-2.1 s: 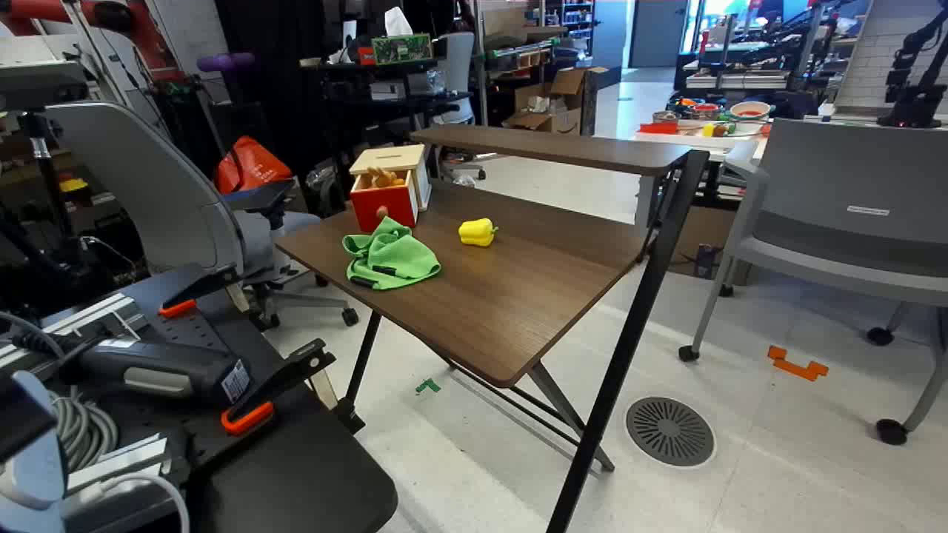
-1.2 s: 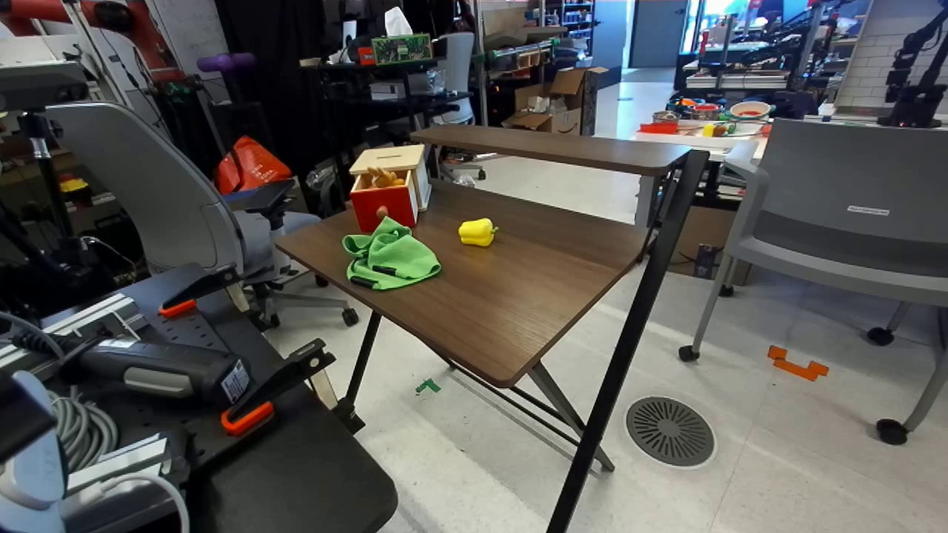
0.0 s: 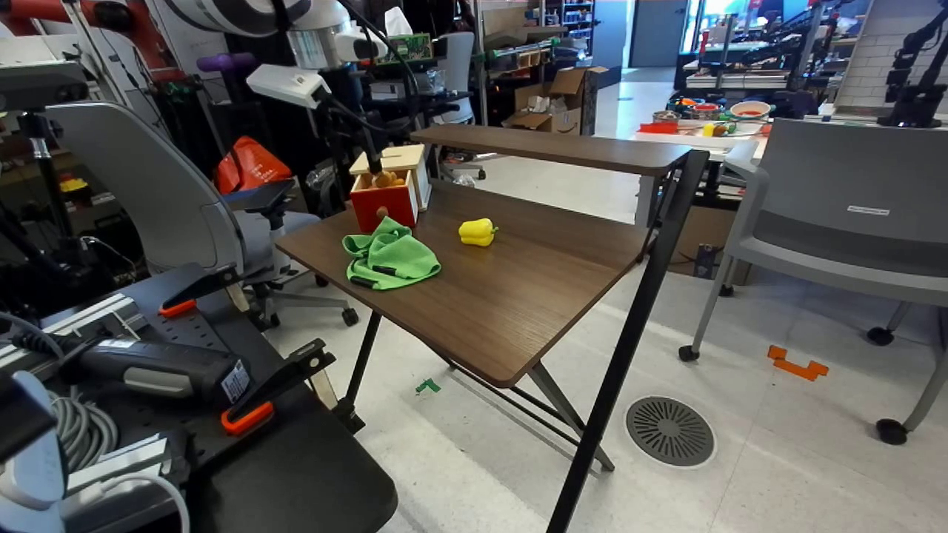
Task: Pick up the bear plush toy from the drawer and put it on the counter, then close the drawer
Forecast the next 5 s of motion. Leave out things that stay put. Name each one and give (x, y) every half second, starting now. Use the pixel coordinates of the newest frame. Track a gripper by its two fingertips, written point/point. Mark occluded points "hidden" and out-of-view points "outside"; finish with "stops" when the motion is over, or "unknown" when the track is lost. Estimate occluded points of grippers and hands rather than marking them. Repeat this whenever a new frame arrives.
orange bear plush toy: (382, 182) (382, 182) (388, 180) (401, 160) (424, 155) (453, 196) (470, 255) (475, 282) (484, 290) (490, 301) (490, 301)
gripper: (375, 171)/(342, 160) (388, 177)/(363, 166) (389, 172)/(381, 169) (399, 154)/(397, 153) (418, 120)/(416, 119) (444, 183)/(442, 182) (467, 250)/(464, 249) (465, 257)/(454, 251) (454, 186)/(414, 179) (413, 181)/(361, 174) (392, 215)/(339, 211)

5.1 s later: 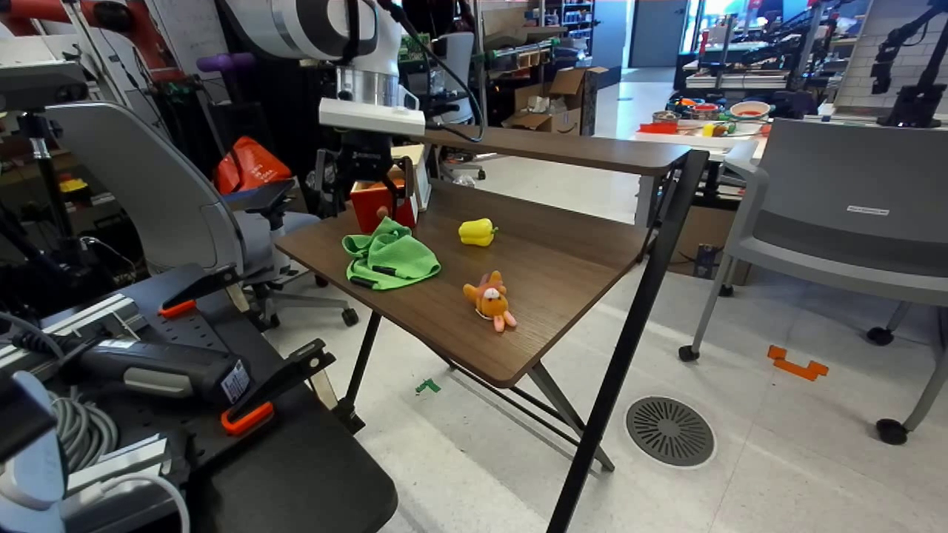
gripper: (391, 218)/(338, 215) (398, 216)/(350, 219) (411, 208)/(365, 213) (410, 206)/(364, 209) (402, 206)/(357, 208) (397, 209)/(353, 208) (397, 205)/(354, 205) (399, 196)/(358, 197) (407, 194)/(368, 195) (413, 186)/(376, 187) (419, 182)/(381, 184)

